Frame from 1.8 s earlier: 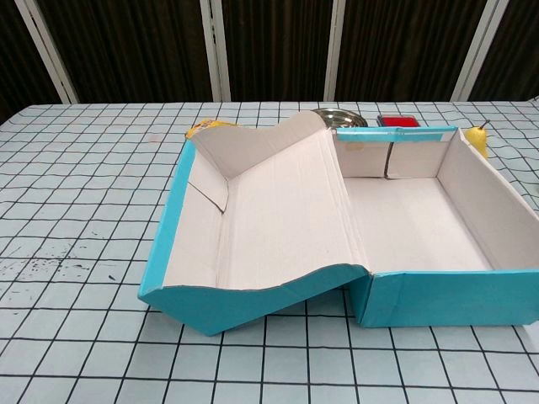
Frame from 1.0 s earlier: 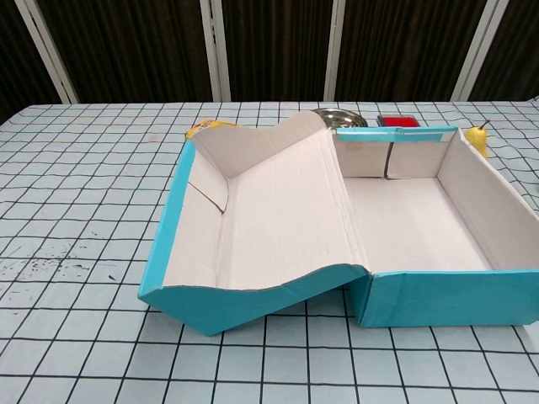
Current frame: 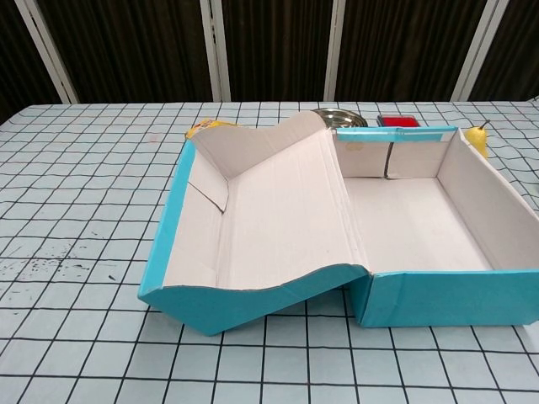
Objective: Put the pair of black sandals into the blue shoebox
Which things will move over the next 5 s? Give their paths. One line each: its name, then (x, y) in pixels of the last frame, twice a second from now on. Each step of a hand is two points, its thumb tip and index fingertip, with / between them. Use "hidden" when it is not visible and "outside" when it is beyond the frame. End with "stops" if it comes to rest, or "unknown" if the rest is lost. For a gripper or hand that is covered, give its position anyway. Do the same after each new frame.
black sandal: hidden hidden hidden hidden hidden hidden hidden (536, 208) hidden (529, 69) (494, 98)

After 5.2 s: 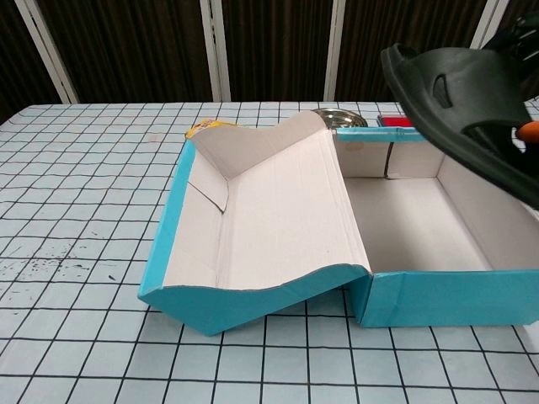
black sandal: (470, 118) (441, 151) (441, 175) (441, 190) (419, 180) (396, 173) (378, 176) (376, 186) (389, 196) (391, 208) (390, 214)
right robot hand: (517, 133)/(482, 55) (474, 167)/(459, 103) (472, 189)/(456, 127) (472, 198)/(450, 143) (448, 184)/(430, 136) (422, 175)/(411, 132) (404, 179)/(393, 139) (402, 192)/(392, 150) (414, 203)/(402, 157) (416, 218)/(405, 171) (417, 230)/(406, 183)

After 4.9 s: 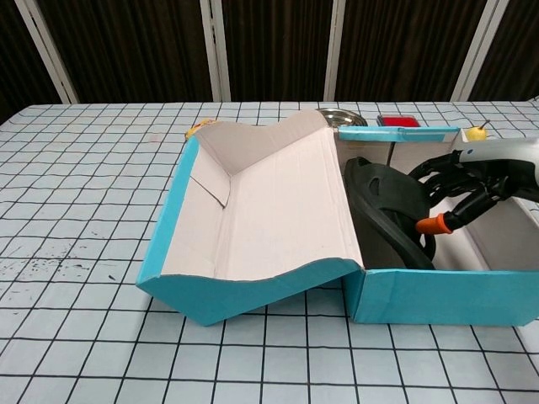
black sandal: (390, 212) (389, 219) (388, 224) (388, 228) (387, 230) (386, 217) (385, 218) stops
blue shoebox: (344, 220) (344, 220) (344, 222) (344, 229) (344, 233) (340, 218) stops
right robot hand: (417, 226)/(406, 180) (419, 243)/(406, 192) (417, 253)/(405, 200) (422, 261)/(405, 206) (422, 263)/(404, 207) (414, 246)/(405, 194) (412, 248)/(404, 195) (412, 262)/(403, 193) (411, 265)/(399, 187) (420, 261)/(397, 183) (450, 243)/(414, 166)

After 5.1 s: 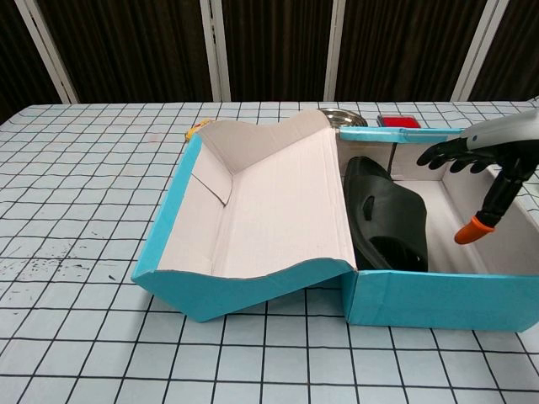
right robot hand: (456, 239)/(418, 162) (475, 200)/(436, 125) outside outside outside outside outside outside outside outside outside

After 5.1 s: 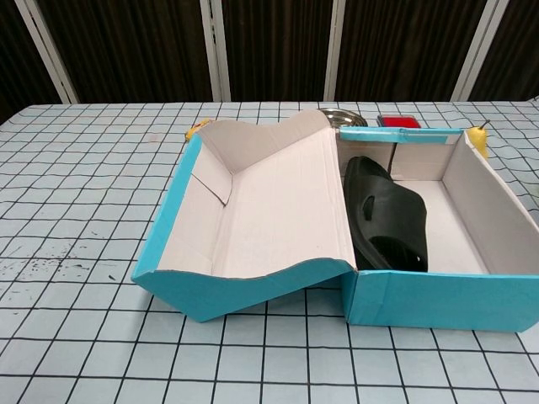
black sandal: hidden hidden (520, 52) (484, 118) (452, 128) (427, 118) (437, 136) (449, 162) (448, 178) (453, 194) (455, 209)
right robot hand: outside outside outside (506, 96)/(493, 64) (475, 105)/(461, 73) (451, 94)/(437, 56) (460, 112)/(443, 66) (471, 135)/(452, 88) (470, 154)/(448, 104) (474, 173)/(452, 125) (476, 194)/(451, 146)

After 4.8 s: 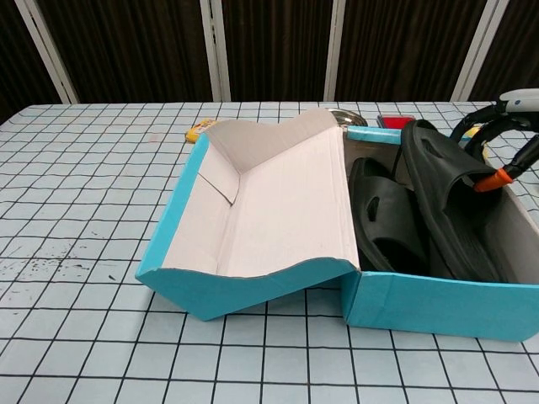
black sandal: (388, 223) (392, 226) (392, 229) (371, 222) (370, 222) (371, 221) (373, 226) (374, 228) (379, 229) (375, 239) (367, 251)
black sandal: (454, 205) (456, 216) (450, 220) (425, 208) (427, 213) (429, 213) (432, 218) (436, 220) (445, 221) (442, 228) (435, 241)
blue shoebox: (347, 222) (351, 225) (351, 226) (331, 219) (329, 221) (332, 218) (332, 223) (333, 225) (340, 226) (332, 235) (321, 249)
right robot hand: (475, 187)/(451, 140) (477, 204)/(451, 156) (472, 219)/(444, 164) (440, 215)/(419, 159) (445, 222)/(419, 162) (450, 219)/(424, 162) (457, 225)/(419, 161) (463, 224)/(417, 156) (479, 226)/(426, 155) (480, 230)/(419, 158) (473, 240)/(410, 168)

